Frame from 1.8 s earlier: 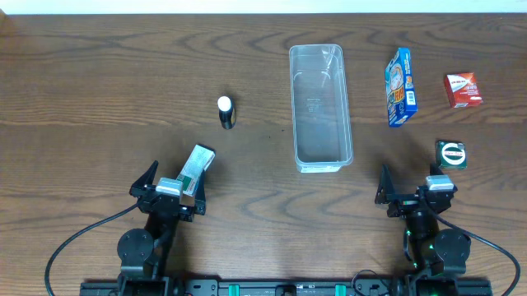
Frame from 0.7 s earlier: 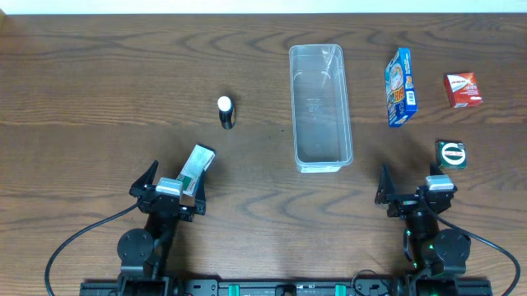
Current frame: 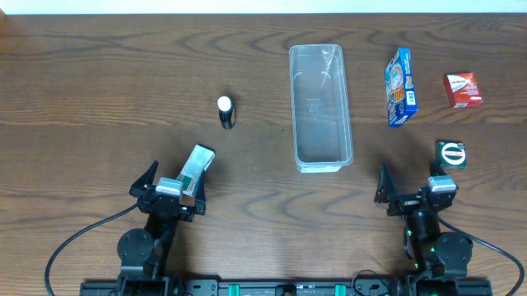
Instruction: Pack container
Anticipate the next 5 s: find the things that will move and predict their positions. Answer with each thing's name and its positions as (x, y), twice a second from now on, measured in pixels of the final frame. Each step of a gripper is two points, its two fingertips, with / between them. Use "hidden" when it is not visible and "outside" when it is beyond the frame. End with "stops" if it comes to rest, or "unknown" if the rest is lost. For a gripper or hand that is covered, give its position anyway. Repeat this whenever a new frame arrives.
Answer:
blue KoolFever box: (400, 87) (400, 87) (400, 87) (400, 87) (400, 87) (400, 87) (400, 87) (401, 87) (402, 87) (405, 76) (382, 66)
robot's right gripper: (384, 163)/(428, 160) (369, 176)/(408, 153) (406, 114)/(462, 106) (420, 69)/(468, 66) (409, 64)/(452, 62) (399, 74)/(434, 72) (388, 82)/(419, 80) (394, 80)/(407, 80) (398, 80)/(404, 80) (401, 67)/(407, 67) (391, 53)/(398, 54)

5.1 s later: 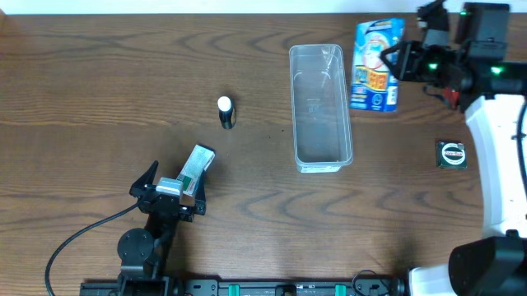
blue KoolFever box: (376, 65) (342, 70) (325, 70) (319, 72) (319, 81) (319, 84) (319, 89) (318, 94) stops
robot's right gripper: (380, 54)/(386, 55) (337, 59)/(342, 60) (330, 62)/(335, 63) (324, 59)/(329, 61) (311, 54)/(332, 63) (313, 51)/(334, 60) (324, 43)/(348, 51) (331, 44)/(359, 51) (363, 55)/(398, 65) (463, 71)/(505, 84) (446, 95)/(486, 92)

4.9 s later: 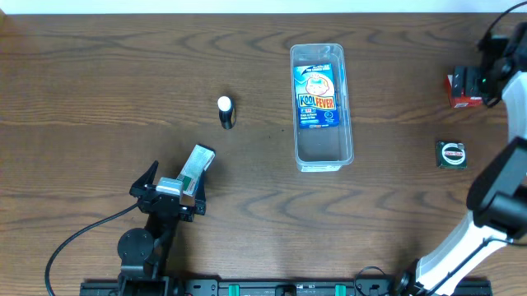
small red box: (463, 90) (463, 90) (463, 90) (463, 90) (462, 90) (461, 90) (449, 58) (381, 44) (327, 64) (315, 79) (313, 88)
robot's right gripper: (452, 88)/(494, 86) (446, 91)/(485, 86) (450, 92)/(488, 87) (442, 95)/(478, 91) (448, 94)/(471, 92) (447, 95)/(471, 94) (448, 53)/(473, 55) (356, 47)/(380, 47) (303, 71)/(329, 72) (304, 85)/(328, 86) (301, 91)/(325, 92)

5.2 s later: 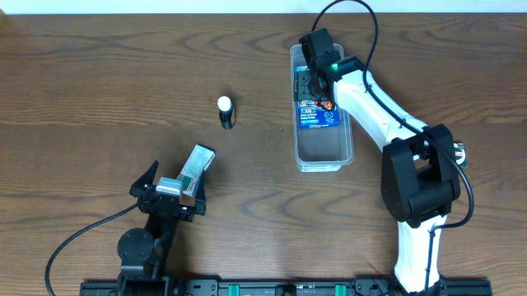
robot's right gripper: (299, 88)/(324, 89) (297, 86)/(327, 84) (334, 47)/(374, 45) (419, 113)/(470, 121) (440, 134)/(488, 140) (441, 139)/(485, 141) (429, 152)/(469, 152) (435, 156)/(475, 158) (435, 153)/(474, 155) (431, 157)/(469, 159) (435, 159)/(463, 161)

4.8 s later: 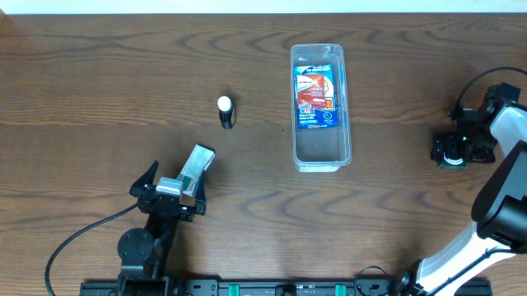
dark green box with white ring: (451, 155) (451, 155) (453, 148) (439, 114) (384, 63) (319, 52) (317, 64) (315, 74) stops
robot's right gripper: (433, 157)/(467, 159) (435, 160)/(461, 161) (437, 159)/(460, 161) (431, 118)/(454, 122) (356, 55)/(377, 55) (303, 54)/(327, 53) (304, 64)/(328, 66) (303, 77)/(327, 78) (302, 77)/(327, 78) (301, 76)/(327, 77) (372, 44)/(414, 54)

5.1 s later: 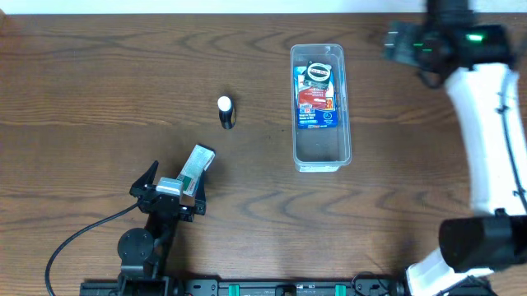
robot's left gripper: (159, 163)/(202, 172) (159, 163)/(202, 172) (159, 163)/(202, 172) (158, 163)/(202, 172) (177, 161)/(219, 181) (158, 173)/(202, 180) (169, 158)/(209, 162) (168, 153)/(206, 158) (171, 160)/(206, 168) (173, 164)/(207, 173) (174, 168)/(208, 178)
robot's right gripper: (402, 46)/(447, 60) (456, 81)/(495, 109) (461, 109)/(494, 138) stops

